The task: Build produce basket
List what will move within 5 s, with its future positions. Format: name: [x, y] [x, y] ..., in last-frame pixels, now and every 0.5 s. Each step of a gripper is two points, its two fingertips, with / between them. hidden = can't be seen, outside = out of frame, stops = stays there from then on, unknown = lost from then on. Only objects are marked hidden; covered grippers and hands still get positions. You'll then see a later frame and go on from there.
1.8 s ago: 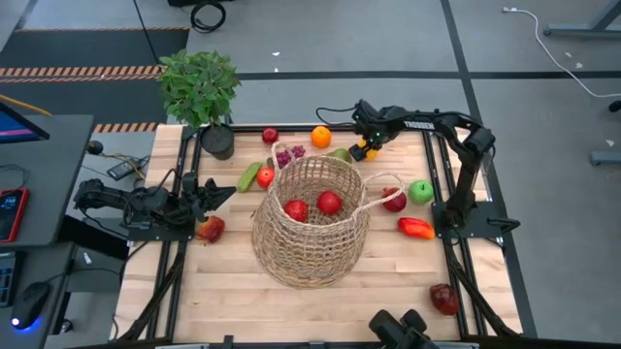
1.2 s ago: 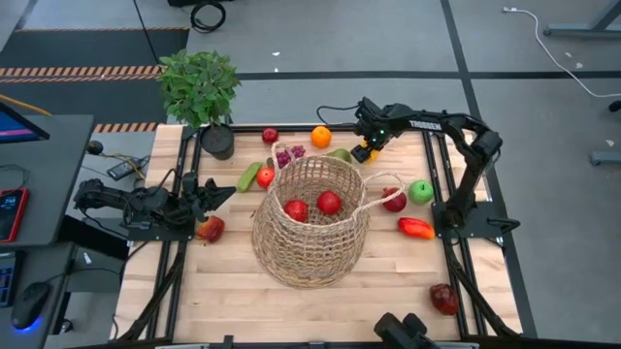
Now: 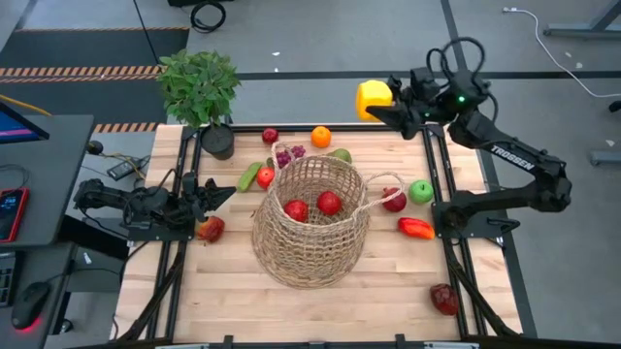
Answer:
yellow bell pepper: [374, 100] [375, 104] [375, 109] [374, 109] [366, 115] [348, 133] [337, 145] [334, 159] [334, 162] [333, 159] [322, 168]
robot's right gripper: [368, 106]/[361, 92] [373, 115]/[360, 98] [372, 116]/[359, 99] [370, 116]/[358, 99] [366, 119]/[355, 103] [343, 143]/[332, 130] [333, 153]/[323, 141] [332, 168]/[322, 155] [332, 177]/[326, 158] [328, 175]/[325, 149] [316, 184]/[313, 158]

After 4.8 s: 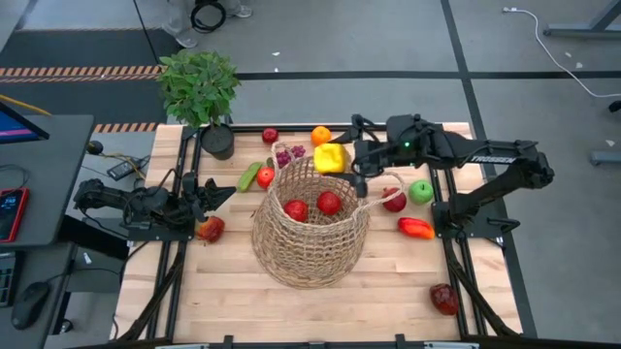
yellow bell pepper: [330, 159] [310, 181] [302, 188] [306, 189] [310, 195] stops
red apple: [296, 211] [296, 211] [296, 211] [296, 211] [296, 211] [296, 211] [290, 223] [288, 217] [294, 209] [289, 217] [290, 215]
red pomegranate: [329, 203] [329, 203] [329, 203] [332, 203] [332, 203] [333, 204] [338, 207] [345, 214] stops
robot's right gripper: [323, 174]/[321, 148] [306, 196]/[302, 172] [300, 201]/[295, 177] [307, 202]/[302, 180] [311, 207]/[305, 187] [316, 210]/[312, 188] [314, 205]/[310, 180] [320, 163]/[324, 135] [349, 133]/[361, 112] [371, 138]/[379, 120] [389, 154]/[392, 135]

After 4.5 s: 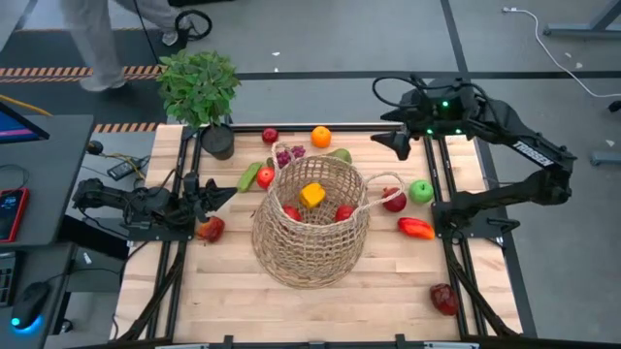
robot's right gripper: [371, 138]/[379, 120] [389, 154]/[392, 135] [400, 156]/[401, 137] [408, 168]/[410, 150] [417, 179]/[419, 161] [415, 182]/[420, 164] [404, 173]/[415, 156] [380, 159]/[392, 146] [346, 147]/[355, 133] [329, 153]/[336, 137] [328, 167]/[334, 150]

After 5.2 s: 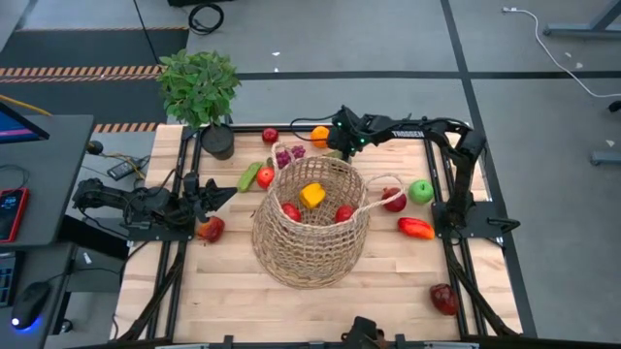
green pear: [339, 157] [339, 156] [342, 150] [344, 133] [344, 110] [350, 82] [362, 72] [374, 62] [360, 80] [343, 102] [326, 123]
robot's right gripper: [329, 167]/[334, 150] [331, 167]/[336, 153] [335, 156]/[340, 142] [336, 139]/[341, 125] [339, 109]/[341, 98] [360, 72]/[352, 61] [395, 42]/[381, 31] [392, 56]/[377, 42] [364, 90]/[352, 72] [336, 121]/[335, 95] [323, 140]/[325, 112]

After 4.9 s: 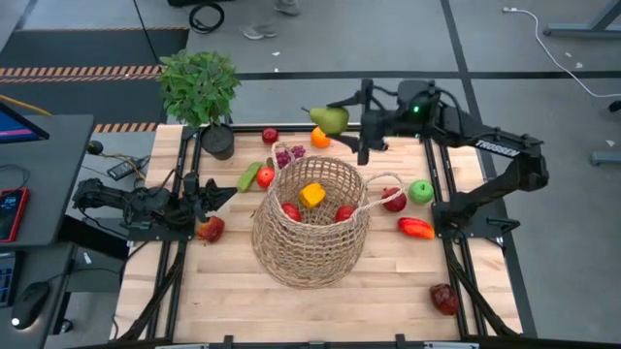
green pear: [330, 118] [316, 135] [310, 153] [316, 169] [322, 184] [323, 201] [323, 215] stops
robot's right gripper: [326, 135]/[327, 107] [314, 154]/[314, 129] [302, 163]/[306, 138] [303, 169]/[311, 156] [316, 185]/[324, 174] [315, 212]/[317, 197] [316, 220]/[318, 202] [323, 203]/[323, 182] [375, 180]/[375, 156] [402, 199]/[401, 177] [422, 223]/[425, 202]

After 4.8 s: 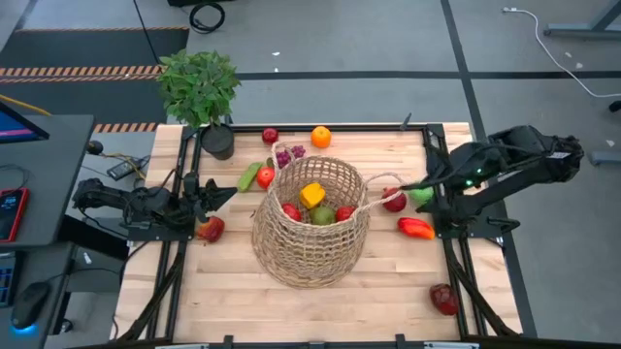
long red-orange pepper: [416, 228] [416, 228] [416, 228] [416, 228] [416, 229] [416, 231] [415, 240] [407, 255] [381, 233] [364, 185] [353, 152]
robot's right gripper: [416, 212]/[417, 191] [416, 248]/[419, 225] [416, 267]/[417, 242] [413, 251]/[415, 225] [411, 241]/[413, 216] [415, 243]/[417, 220] [415, 252]/[415, 236] [412, 277]/[405, 259] [382, 249]/[369, 228] [361, 202]/[351, 178] [346, 163]/[344, 144]

